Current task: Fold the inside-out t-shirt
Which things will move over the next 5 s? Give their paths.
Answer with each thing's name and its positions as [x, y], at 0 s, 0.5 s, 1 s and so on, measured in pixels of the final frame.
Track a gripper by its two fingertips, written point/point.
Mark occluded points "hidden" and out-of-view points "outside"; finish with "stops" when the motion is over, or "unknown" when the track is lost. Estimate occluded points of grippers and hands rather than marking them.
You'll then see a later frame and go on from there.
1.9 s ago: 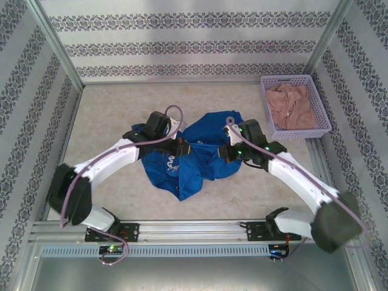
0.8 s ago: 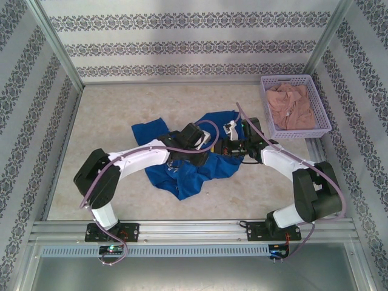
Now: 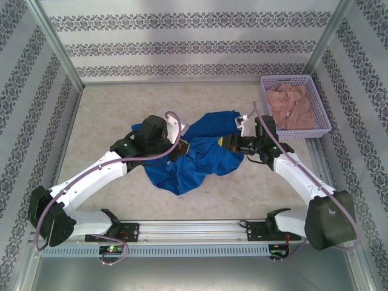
robot's left gripper: [188, 146]/[188, 146] [187, 145]/[188, 145] [188, 144]/[188, 144] [181, 141]/[181, 141] [169, 149]/[174, 149] [168, 157]/[180, 157] [167, 167]/[180, 167] [175, 169]/[175, 169] [184, 163]/[184, 163] [187, 160]/[187, 160] [179, 155]/[180, 155]
robot's right gripper: [220, 142]/[220, 142] [220, 147]/[228, 146] [211, 159]/[221, 155] [211, 155]/[211, 155] [206, 157]/[206, 157] [205, 157]/[206, 157] [205, 157]/[206, 157] [212, 158]/[212, 158] [217, 167]/[223, 165] [199, 172]/[206, 162] [196, 156]/[196, 156]

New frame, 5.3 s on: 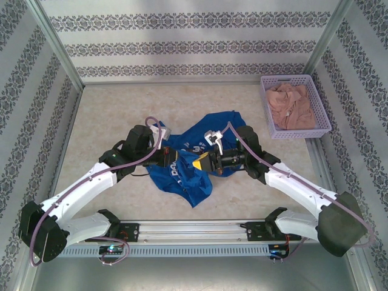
robot's left gripper: [177, 154]/[177, 154] [168, 154]/[177, 156] [181, 159]/[187, 163] [188, 158]/[189, 159] [190, 153]/[190, 153] [193, 152]/[193, 152] [181, 143]/[187, 145] [163, 148]/[176, 151] [177, 147]/[180, 148] [183, 135]/[184, 135] [184, 138]/[184, 138]
robot's right gripper: [194, 164]/[194, 164] [192, 161]/[192, 161] [191, 159]/[192, 159] [192, 158]/[192, 158] [202, 151]/[208, 147] [198, 164]/[205, 156] [192, 154]/[192, 154] [197, 149]/[197, 148] [202, 152]/[202, 152] [211, 162]/[216, 159] [199, 161]/[207, 151]

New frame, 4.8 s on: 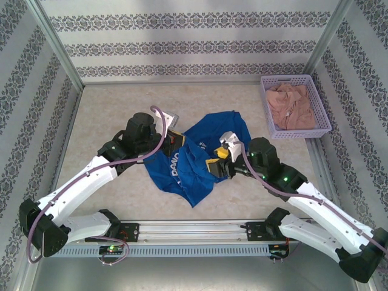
robot's left gripper: [184, 137]/[184, 138] [184, 138]/[184, 138] [184, 138]/[184, 138] [183, 138]/[183, 138] [181, 138]/[182, 138] [181, 138]/[181, 138] [181, 138]/[181, 138] [178, 136]/[181, 138] [181, 143]/[191, 147] [177, 140]/[177, 140] [169, 146]/[181, 151]
robot's right gripper: [207, 162]/[214, 153] [189, 163]/[197, 154] [186, 159]/[193, 151] [190, 151]/[190, 151] [184, 159]/[193, 148] [186, 154]/[188, 152] [191, 149]/[193, 148] [200, 145]/[200, 145] [196, 144]/[197, 144] [203, 149]/[204, 149] [203, 143]/[203, 143]

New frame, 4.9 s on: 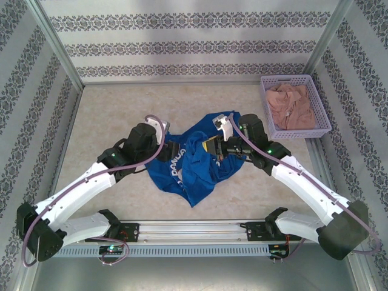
robot's left gripper: [165, 141]/[177, 145] [184, 151]/[191, 153] [189, 146]/[189, 146] [185, 144]/[191, 145] [190, 146]/[192, 146] [167, 141]/[167, 141] [162, 147]/[162, 147] [168, 161]/[168, 161] [171, 170]/[178, 168] [178, 175]/[185, 171] [185, 178]/[192, 174]
robot's right gripper: [204, 144]/[204, 144] [202, 143]/[203, 143] [204, 146]/[205, 145] [207, 143]/[207, 143] [207, 143]/[207, 143] [216, 143]/[216, 143] [205, 153]/[205, 153] [203, 156]/[203, 156] [205, 161]/[206, 160] [202, 157]/[202, 156] [198, 152]/[198, 152]

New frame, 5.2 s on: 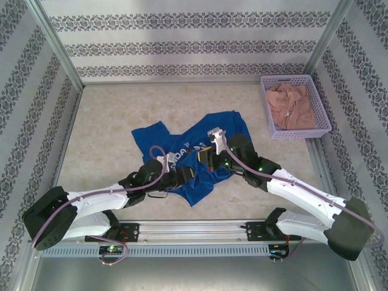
blue t-shirt: [192, 154] [192, 154] [191, 152] [183, 148] [174, 147] [175, 144] [182, 129] [187, 140] [193, 152] [199, 140] [197, 134]
robot's left gripper: [189, 178]/[194, 174] [186, 163]/[186, 163] [164, 143]/[164, 143] [140, 139]/[140, 139] [125, 133]/[125, 133] [123, 135]/[123, 135] [106, 115]/[106, 115] [125, 144]/[125, 144] [128, 143]/[128, 143] [118, 133]/[118, 133] [109, 129]/[109, 129]
robot's right gripper: [198, 153]/[198, 153] [204, 154]/[204, 154] [194, 163]/[196, 161] [202, 149]/[213, 143] [206, 149]/[217, 145] [207, 146]/[210, 145] [240, 112]/[241, 112] [226, 166]/[235, 165] [203, 162]/[212, 157] [221, 126]/[221, 126] [233, 112]/[233, 112]

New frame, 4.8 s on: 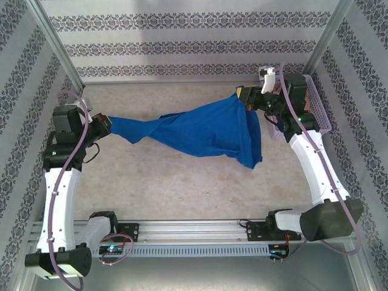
blue t-shirt: [204, 130] [185, 140] [184, 141] [184, 141] [187, 140] [175, 101] [166, 122] [164, 90] [156, 83] [164, 110] [172, 126]
robot's left gripper: [107, 120]/[107, 120] [114, 141]/[114, 141] [117, 142]/[118, 142] [119, 141]/[119, 141] [114, 134]/[114, 134] [55, 68]/[55, 68] [51, 59]/[51, 59] [71, 36]/[71, 36] [27, 50]/[27, 50] [35, 33]/[36, 33] [116, 67]/[121, 65]
robot's right gripper: [238, 91]/[239, 91] [230, 149]/[230, 149] [229, 154]/[237, 153] [231, 162]/[238, 161] [237, 134]/[238, 134] [274, 67]/[274, 67] [286, 72]/[286, 71] [260, 46]/[260, 46] [284, 54]/[285, 53] [295, 55]/[296, 55] [233, 62]/[237, 62]

